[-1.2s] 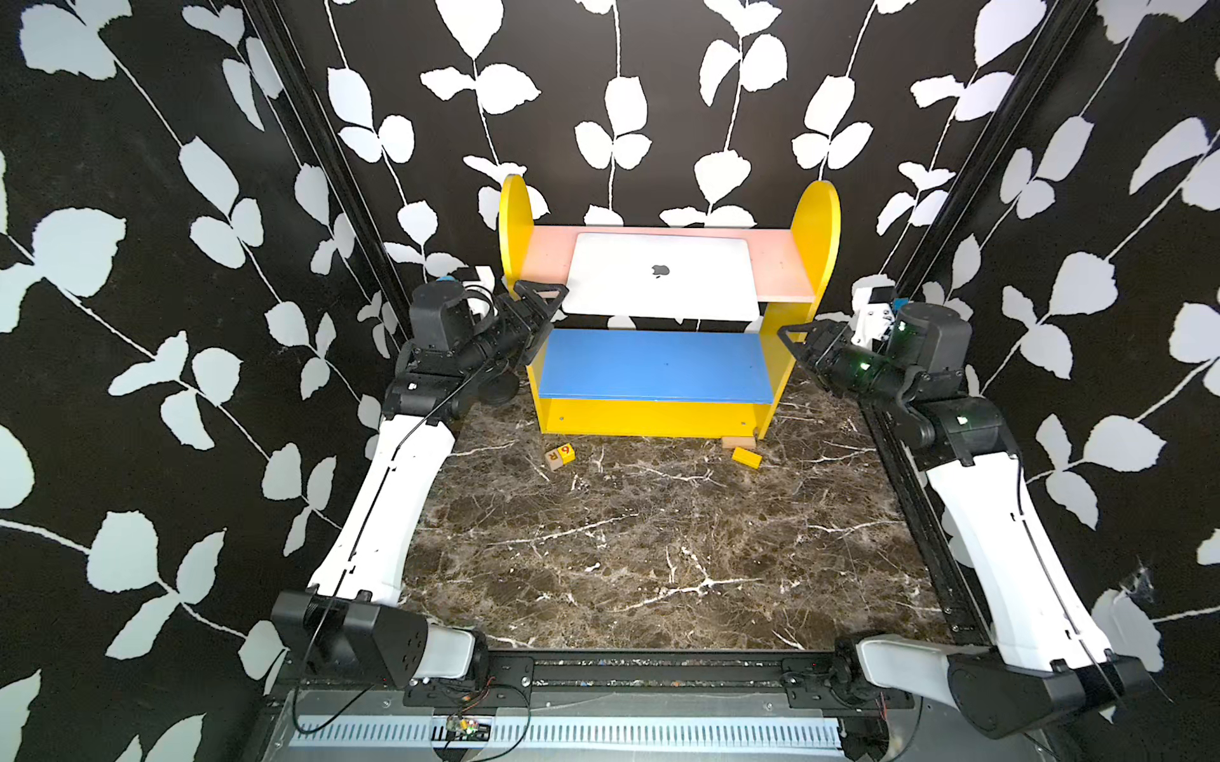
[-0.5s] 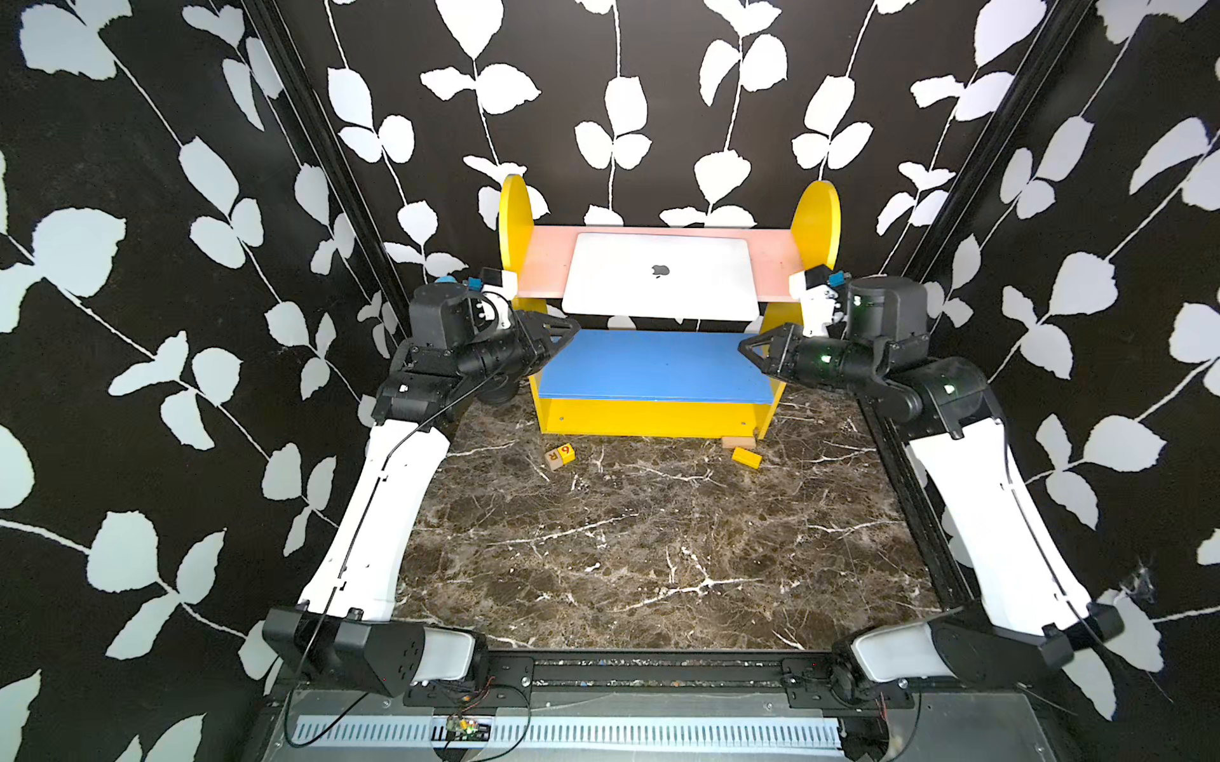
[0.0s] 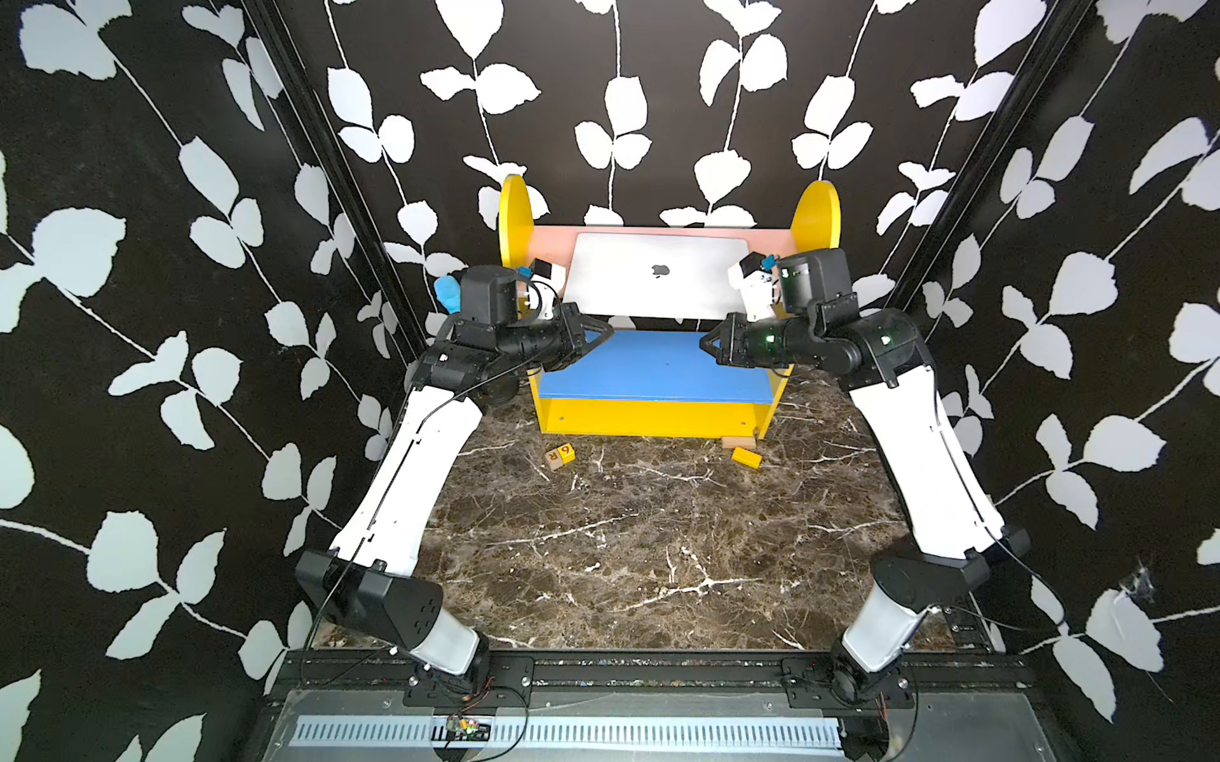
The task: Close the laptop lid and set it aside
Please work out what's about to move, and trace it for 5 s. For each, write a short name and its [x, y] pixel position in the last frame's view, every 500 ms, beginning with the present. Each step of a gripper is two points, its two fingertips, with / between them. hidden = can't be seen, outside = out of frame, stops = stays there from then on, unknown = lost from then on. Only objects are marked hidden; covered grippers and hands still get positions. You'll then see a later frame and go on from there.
robot's left gripper: [611, 330]/[612, 330] [619, 321]/[620, 320] [625, 319]/[625, 319] [626, 311]/[627, 310] [629, 302]/[631, 302] [632, 298]/[633, 297] [632, 296]/[633, 296] [630, 295]/[631, 294] [630, 292]/[630, 291] [625, 290]/[629, 287] [604, 304]/[612, 298]
robot's right gripper: [701, 343]/[702, 344] [685, 341]/[687, 341] [688, 336]/[689, 336] [699, 321]/[700, 321] [706, 313]/[707, 313] [710, 306]/[711, 307] [717, 302]/[718, 303] [723, 299]/[725, 299] [723, 298]/[724, 299] [730, 302]/[731, 302] [746, 316]/[752, 318]

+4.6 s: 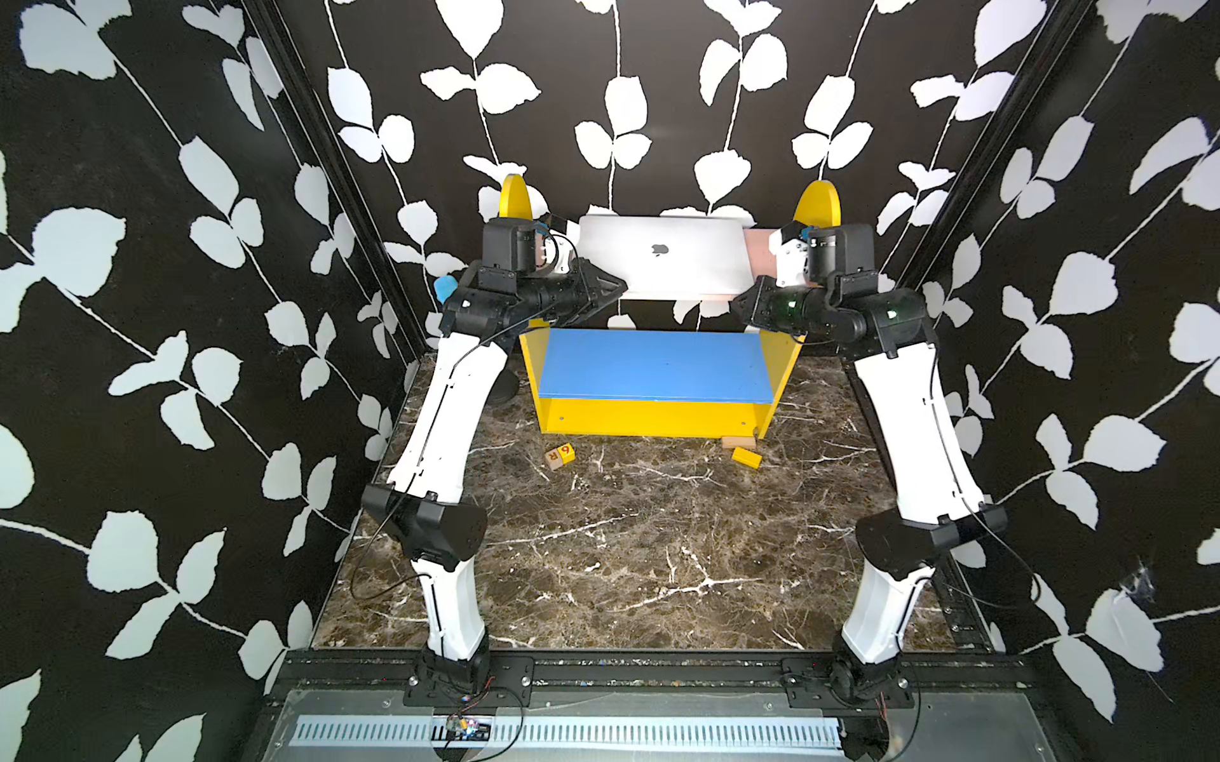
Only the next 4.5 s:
robot's left gripper: [621, 289]/[626, 285] [596, 313]/[605, 307] [566, 339]/[586, 330] [515, 372]/[560, 369] [476, 424]/[528, 418] [450, 459]/[503, 446] [434, 481]/[486, 465] [437, 475]/[486, 464] [462, 453]/[510, 451] [464, 450]/[511, 449]
robot's right gripper: [734, 302]/[736, 302] [750, 325]/[758, 327] [756, 351]/[774, 355] [757, 388]/[804, 385] [765, 427]/[817, 421] [780, 457]/[833, 459] [811, 464]/[866, 476] [807, 467]/[859, 476] [795, 458]/[846, 462] [796, 456]/[846, 460]

